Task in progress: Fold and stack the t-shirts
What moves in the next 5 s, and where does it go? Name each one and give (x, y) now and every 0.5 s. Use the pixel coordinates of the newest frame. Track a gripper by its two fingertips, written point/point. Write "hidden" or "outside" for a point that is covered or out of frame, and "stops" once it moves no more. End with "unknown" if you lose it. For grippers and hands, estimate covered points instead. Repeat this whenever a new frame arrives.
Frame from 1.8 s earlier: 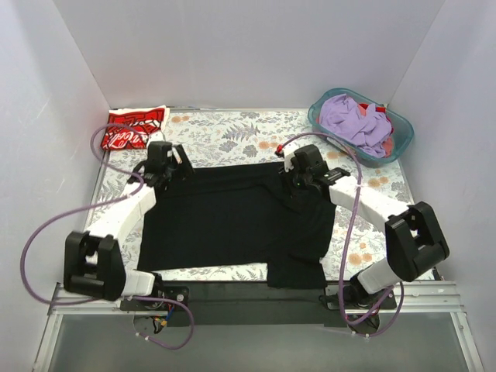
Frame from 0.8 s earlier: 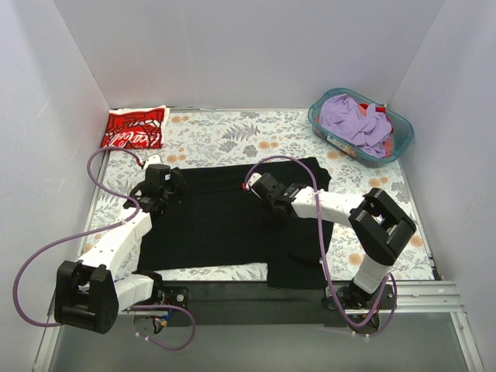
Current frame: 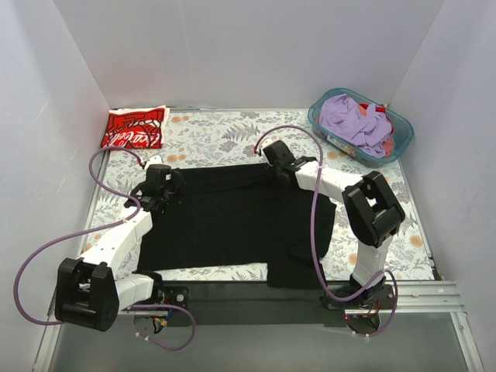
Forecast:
robot's left gripper: (164, 201)/(186, 192) (165, 202)/(187, 193) (165, 202)/(187, 193) (165, 203)/(187, 194) (165, 203)/(187, 194) (166, 203)/(188, 194) (167, 203)/(189, 194) (168, 204)/(190, 196) (193, 205)/(213, 197) (241, 197)/(256, 192) (253, 195)/(265, 192)
robot's right gripper: (290, 177)/(297, 170) (284, 172)/(290, 166) (271, 180)/(275, 175) (271, 186)/(274, 183) (270, 187)/(273, 183) (272, 187)/(272, 187) (268, 196)/(268, 196) (256, 201)/(257, 200) (293, 188)/(299, 188) (309, 195)/(313, 197) (309, 200)/(312, 201)

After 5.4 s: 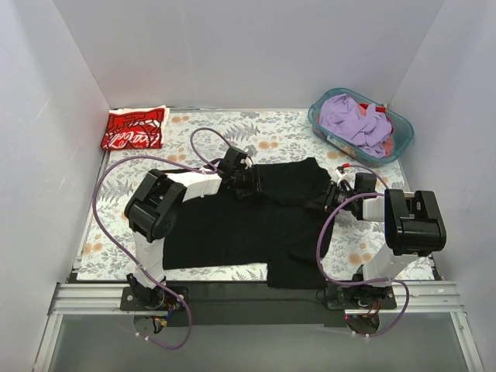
robot's left gripper: (259, 198)/(269, 195) (261, 198)/(269, 196) (261, 198)/(265, 197) (257, 202)/(261, 201) (256, 197)/(260, 196) (239, 194)/(253, 190) (256, 197)/(266, 193) (257, 201)/(265, 198) (259, 198)/(260, 197) (256, 195)/(259, 195) (231, 184)/(246, 178)
robot's right gripper: (305, 204)/(307, 205) (306, 203)/(306, 203) (304, 204)/(304, 204) (299, 210)/(299, 210) (300, 214)/(301, 215) (309, 186)/(314, 188) (303, 189)/(307, 190) (303, 191)/(307, 192) (303, 191)/(307, 192) (302, 191)/(307, 192) (305, 167)/(310, 169)

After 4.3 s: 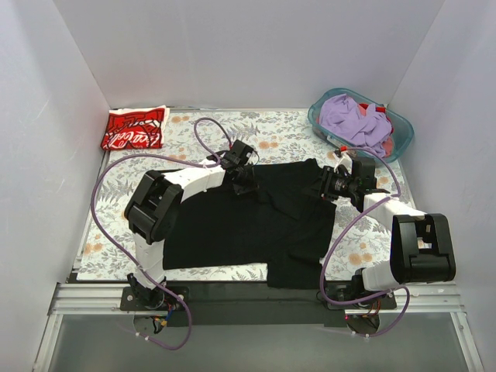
black t-shirt: (241, 219) (241, 219) (241, 219) (241, 218) (240, 207) (240, 206) (240, 206) (243, 203) (250, 195) stops
robot's left gripper: (257, 195)/(259, 195) (248, 197)/(262, 194) (189, 172)/(201, 163) (177, 185)/(186, 174) (180, 172)/(190, 159) (160, 171)/(174, 157) (161, 210)/(176, 196) (161, 210)/(177, 196) (164, 197)/(178, 183) (158, 219)/(172, 204) (159, 228)/(172, 215)
robot's right gripper: (303, 191)/(307, 192) (304, 183)/(308, 184) (304, 162)/(308, 165) (314, 165)/(318, 169) (321, 156)/(325, 160) (314, 161)/(321, 164) (299, 186)/(305, 187) (288, 175)/(293, 175) (294, 158)/(300, 159) (316, 189)/(327, 190) (331, 209)/(340, 211)

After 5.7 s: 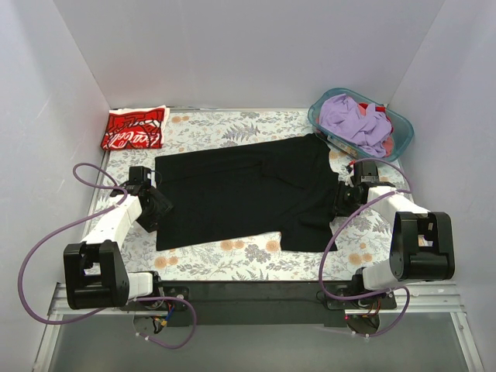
black t-shirt: (250, 195) (250, 195) (250, 195) (250, 195) (250, 194) (250, 192) (250, 181) (251, 177) stops
robot's left gripper: (159, 228)/(171, 214) (155, 229)/(168, 216) (154, 241)/(165, 231) (156, 252)/(164, 243) (161, 246)/(162, 244) (155, 223)/(157, 221) (154, 208)/(155, 206) (157, 203)/(158, 201) (158, 203)/(160, 201) (159, 200)/(160, 198) (152, 203)/(163, 190)
robot's right gripper: (330, 212)/(336, 214) (332, 213)/(332, 213) (328, 210)/(328, 210) (326, 209)/(326, 209) (327, 209)/(327, 209) (333, 205)/(333, 205) (333, 181)/(333, 181) (331, 172)/(331, 172) (328, 172)/(328, 172) (327, 167)/(327, 167) (327, 163)/(332, 165)

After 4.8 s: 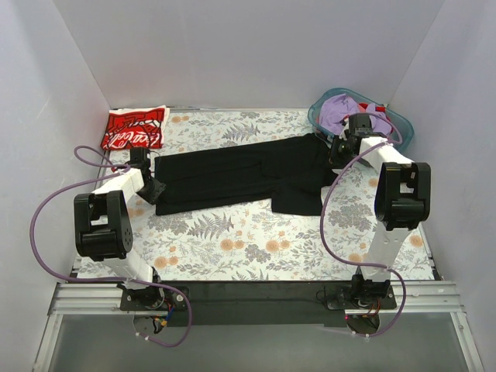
black t-shirt: (251, 174) (251, 174) (251, 175) (251, 175) (250, 176) (253, 185) stops
robot's left gripper: (157, 202)/(161, 197) (148, 200)/(159, 185) (156, 220)/(166, 204) (161, 213)/(164, 208) (160, 212)/(161, 210) (157, 219)/(158, 217) (154, 224)/(162, 213) (150, 211)/(165, 195) (159, 212)/(177, 199) stops
robot's right gripper: (325, 166)/(327, 167) (335, 166)/(343, 170) (333, 182)/(339, 188) (331, 179)/(336, 185) (334, 185)/(334, 185) (343, 196)/(343, 196) (348, 202)/(353, 205) (324, 211)/(333, 214) (309, 228)/(318, 228) (314, 227)/(314, 227) (303, 187)/(303, 187)

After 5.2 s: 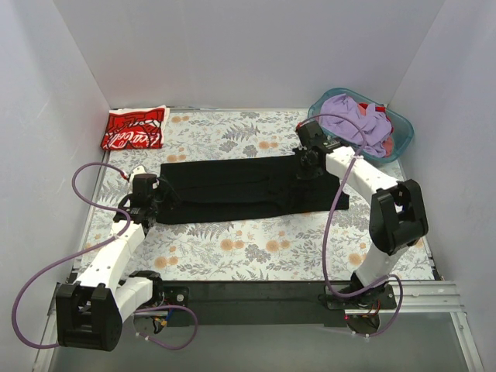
black t-shirt: (253, 188) (253, 188) (253, 188) (253, 188) (253, 188) (254, 192) (254, 192) (254, 192) (254, 192) (254, 192) (251, 199)
robot's left gripper: (160, 209)/(178, 198) (161, 211)/(178, 200) (163, 214)/(179, 202) (161, 209)/(173, 199) (159, 215)/(167, 205) (151, 219)/(161, 207) (171, 207)/(185, 197) (207, 188)/(223, 179) (211, 191)/(224, 183) (172, 218)/(182, 207) (148, 234)/(154, 220)
robot's right gripper: (301, 178)/(301, 178) (302, 165)/(302, 165) (305, 165)/(309, 166) (332, 192)/(335, 195) (340, 202)/(342, 204) (337, 191)/(340, 194) (300, 169)/(306, 169) (309, 174)/(318, 174) (311, 189)/(317, 192) (325, 200)/(331, 204) (325, 213)/(330, 218)

